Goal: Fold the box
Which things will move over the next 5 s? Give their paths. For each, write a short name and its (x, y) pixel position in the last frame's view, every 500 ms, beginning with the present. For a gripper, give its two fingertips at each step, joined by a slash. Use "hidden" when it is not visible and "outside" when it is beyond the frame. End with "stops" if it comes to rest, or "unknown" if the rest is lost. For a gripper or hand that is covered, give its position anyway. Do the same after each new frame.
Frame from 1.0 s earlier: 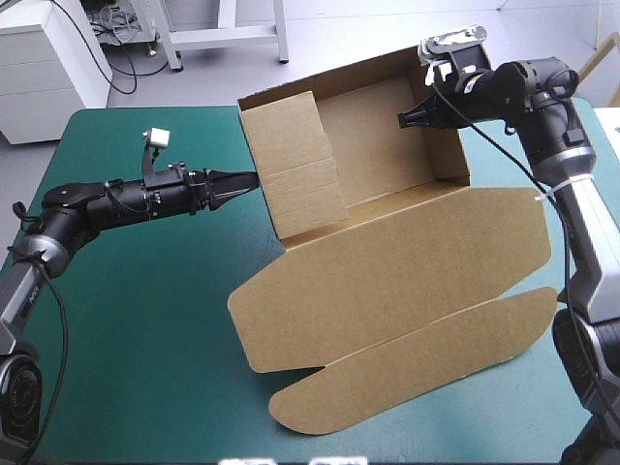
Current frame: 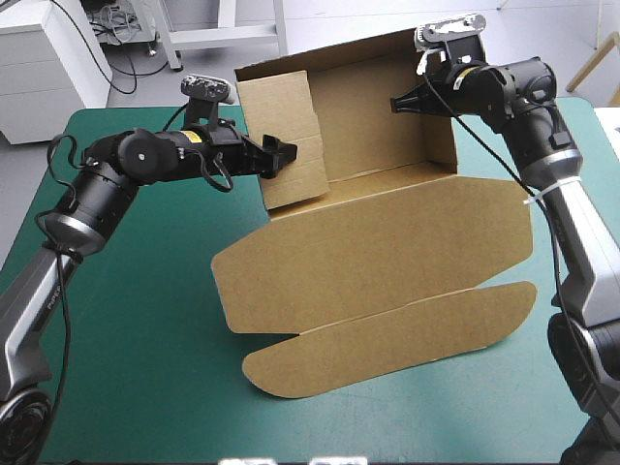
brown cardboard box: (368, 218) (352, 207) (351, 235) (351, 268) (349, 294) (347, 304) (344, 304) stops
left gripper: (291, 152)/(260, 165) (266, 137)/(247, 144) (257, 153)/(249, 155) (260, 174)/(252, 176) (263, 194)/(255, 196) (265, 190)/(251, 193) (267, 171)/(242, 177) (258, 149)/(224, 156) (183, 110)/(140, 117) (126, 119)/(81, 130) (153, 223)/(122, 233)
right gripper: (424, 103)/(433, 102) (422, 100)/(430, 99) (420, 120)/(429, 119) (415, 149)/(424, 148) (409, 176)/(418, 175) (405, 174)/(420, 172) (401, 154)/(427, 152) (402, 133)/(437, 130) (421, 113)/(460, 109) (414, 130)/(452, 126) (400, 167)/(435, 162)

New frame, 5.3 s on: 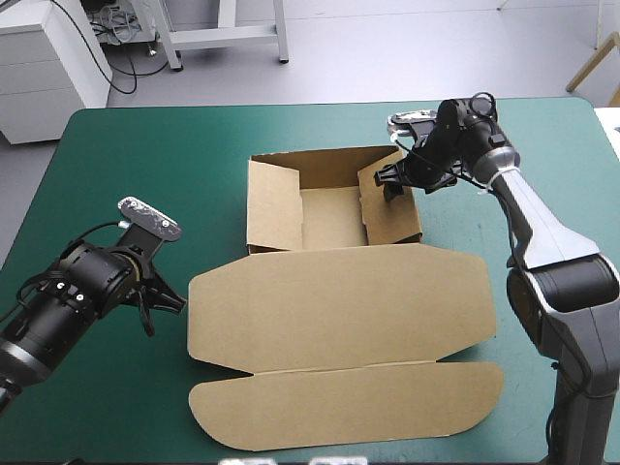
brown cardboard box: (341, 304) (353, 302) (400, 293) (464, 258) (509, 250) (521, 248) stops
left gripper: (170, 291)/(149, 301) (169, 292)/(156, 298) (169, 292)/(156, 299) (169, 293)/(156, 300) (169, 293)/(157, 300) (170, 293)/(157, 299) (169, 292)/(157, 299) (160, 284)/(146, 291) (109, 301)/(72, 298) (90, 362)/(43, 358) (100, 380)/(50, 376)
right gripper: (390, 191)/(423, 186) (402, 195)/(413, 192) (433, 177)/(441, 175) (533, 160)/(540, 161) (596, 159)/(604, 161) (597, 160)/(618, 167) (610, 129)/(618, 137) outside (549, 188)/(589, 188) (505, 308)/(555, 306) (498, 369)/(548, 364)

